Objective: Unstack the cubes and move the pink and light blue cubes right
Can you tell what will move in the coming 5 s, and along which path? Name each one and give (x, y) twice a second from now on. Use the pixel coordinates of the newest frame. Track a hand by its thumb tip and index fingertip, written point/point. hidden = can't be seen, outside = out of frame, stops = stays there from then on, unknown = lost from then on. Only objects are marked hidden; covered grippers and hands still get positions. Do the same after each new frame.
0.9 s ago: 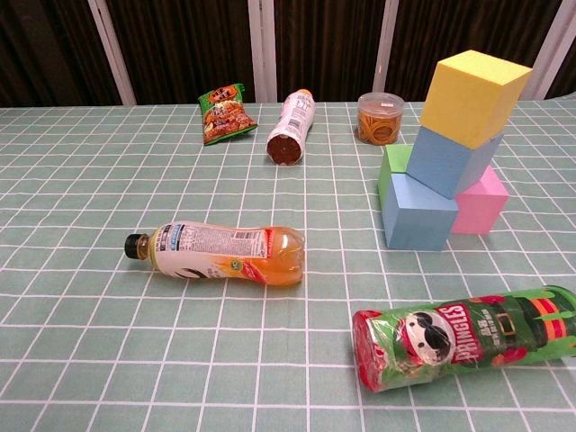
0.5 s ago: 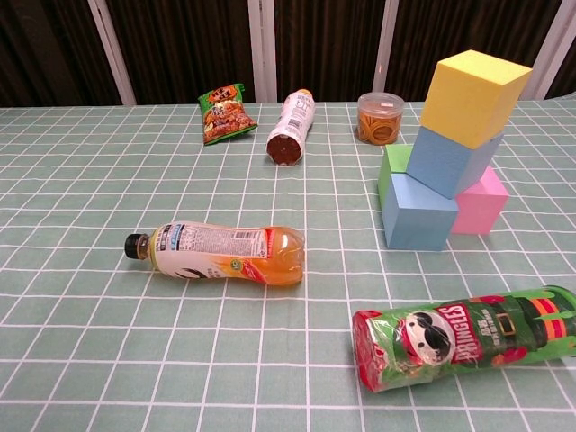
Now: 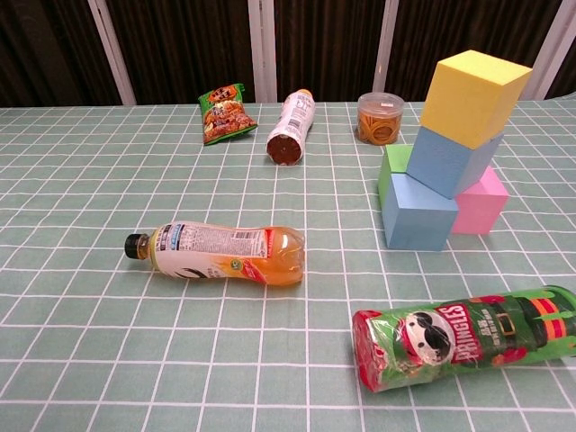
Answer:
pink cube: (472, 198) (472, 198) (472, 198) (472, 198) (471, 199) (466, 191) (445, 156) (468, 151) (494, 177) (495, 193) (495, 193)
light blue cube: (418, 210) (418, 210) (418, 210) (418, 210) (418, 210) (410, 209) (372, 208) (350, 208) stops
darker blue cube: (453, 157) (453, 157) (453, 157) (453, 157) (453, 157) (435, 147) (346, 162) (294, 176) stops
yellow cube: (473, 97) (473, 97) (473, 97) (473, 97) (473, 97) (436, 90) (300, 129) (216, 161) (211, 163) stops
green cube: (405, 175) (405, 175) (405, 175) (405, 175) (405, 175) (401, 174) (369, 172) (349, 171) stops
five-fingered robot hand: outside outside (543, 200)/(531, 120) (492, 210)/(491, 137) (467, 220)/(469, 155) (454, 214)/(455, 153) (432, 181)/(432, 120) (455, 176)/(455, 117) (482, 194)/(473, 129) (492, 198)/(470, 117) (486, 207)/(452, 112)

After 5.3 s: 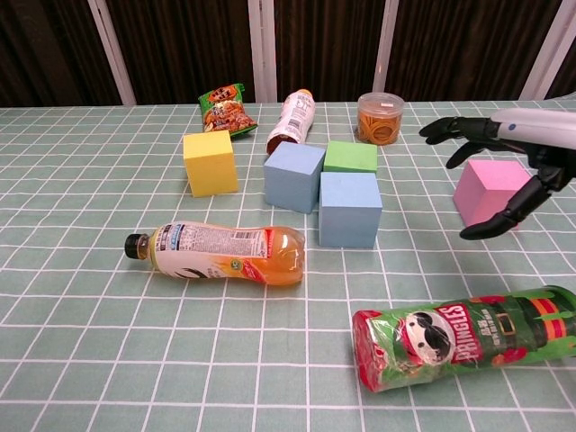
pink cube: (495, 193) (495, 193) (495, 193) (495, 193) (495, 193) (495, 193) (528, 196) (540, 197) (545, 198) stops
light blue cube: (349, 208) (349, 208) (349, 208) (347, 209) (348, 211) (371, 200) (458, 184) (465, 182) (448, 183) stops
darker blue cube: (294, 176) (294, 176) (283, 174) (254, 170) stops
green cube: (349, 171) (349, 171) (337, 169) (311, 168) (316, 169) (344, 160) (351, 166) stops
five-fingered robot hand: (461, 235)/(419, 133) (417, 230)/(389, 141) (387, 237)/(362, 160) (352, 226)/(330, 153) (356, 230)/(337, 158) (378, 216)/(372, 158) (464, 200)/(460, 148) (471, 197)/(466, 147) (455, 197)/(449, 149) outside outside

